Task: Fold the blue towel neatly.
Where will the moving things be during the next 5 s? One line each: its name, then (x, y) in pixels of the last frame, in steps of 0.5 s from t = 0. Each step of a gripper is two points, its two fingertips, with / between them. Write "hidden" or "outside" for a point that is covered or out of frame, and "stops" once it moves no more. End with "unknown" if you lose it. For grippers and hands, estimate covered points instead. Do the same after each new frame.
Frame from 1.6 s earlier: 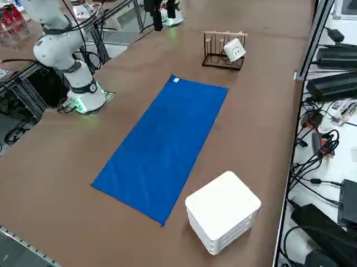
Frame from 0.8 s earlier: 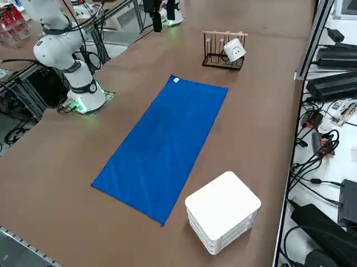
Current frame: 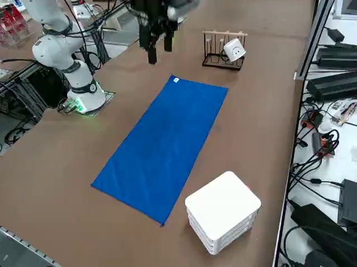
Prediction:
gripper: (152, 62)/(168, 51) (139, 107)/(158, 95) (115, 139)/(138, 128) (94, 156)/(116, 145) (87, 169)/(107, 158) (85, 180)/(102, 170) (87, 184)/(101, 175) (85, 186)/(99, 177) stops

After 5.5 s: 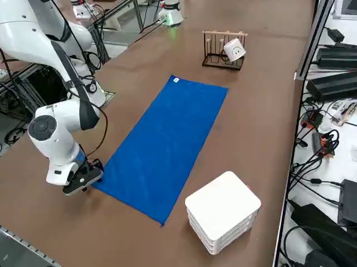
blue towel: (161, 147) (161, 147) (161, 147) (161, 147) (162, 147) (162, 147) (164, 146) (166, 145) (170, 139) (174, 131) (177, 125)
gripper: (84, 189)/(99, 180) (86, 188)/(100, 180) (88, 188)/(100, 180) (92, 186)/(96, 183) (96, 184)/(96, 184) (97, 182)/(97, 182) (95, 174)/(95, 174) (115, 159)/(115, 159) (134, 137)/(134, 137) (148, 117)/(148, 117) (158, 103)/(158, 103)

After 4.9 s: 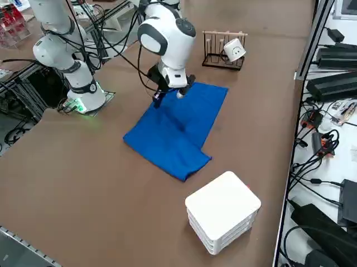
blue towel: (177, 126) (179, 122) (181, 118) (182, 115) (182, 113) (183, 110) (183, 109) (184, 108) stops
gripper: (157, 106)/(157, 106) (159, 96)/(159, 96) (162, 88)/(162, 88) (165, 82)/(165, 82) (166, 76)/(166, 76) (165, 73)/(165, 73) (166, 70)/(166, 70) (169, 69)/(169, 69) (172, 68)/(172, 68) (174, 68)/(174, 68) (175, 68)/(175, 68)

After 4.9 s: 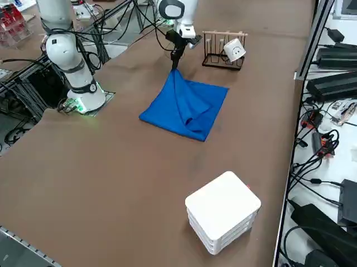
gripper: (175, 68)/(175, 68) (175, 68)/(175, 68) (173, 70)/(174, 70) (171, 71)/(176, 68) (181, 67)/(190, 62) (188, 76)/(200, 70) (196, 92)/(210, 88) (198, 101)/(212, 98) (200, 104)/(212, 101) (201, 105)/(214, 103) (203, 106)/(216, 103)

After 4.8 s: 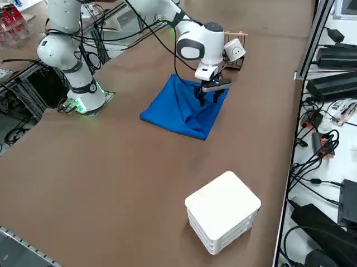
gripper: (202, 106)/(215, 103) (203, 107)/(215, 104) (203, 107)/(214, 105) (207, 106)/(212, 105) (208, 106)/(212, 105) (210, 105)/(212, 105) (212, 103)/(213, 103) (216, 99)/(216, 98) (221, 88)/(222, 88) (225, 83)/(225, 83) (229, 79)/(229, 79)

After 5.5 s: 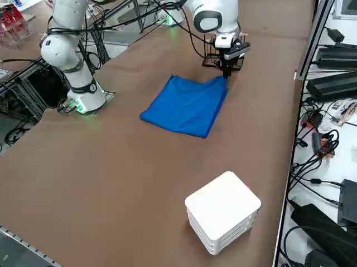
gripper: (227, 77)/(228, 77) (230, 79)/(230, 79) (234, 80)/(234, 80) (233, 80)/(234, 79) (230, 82)/(238, 78) (228, 75)/(243, 69) (223, 61)/(236, 55) (209, 43)/(220, 37) (194, 35)/(203, 28) (178, 31)/(189, 22) (160, 35)/(175, 22)

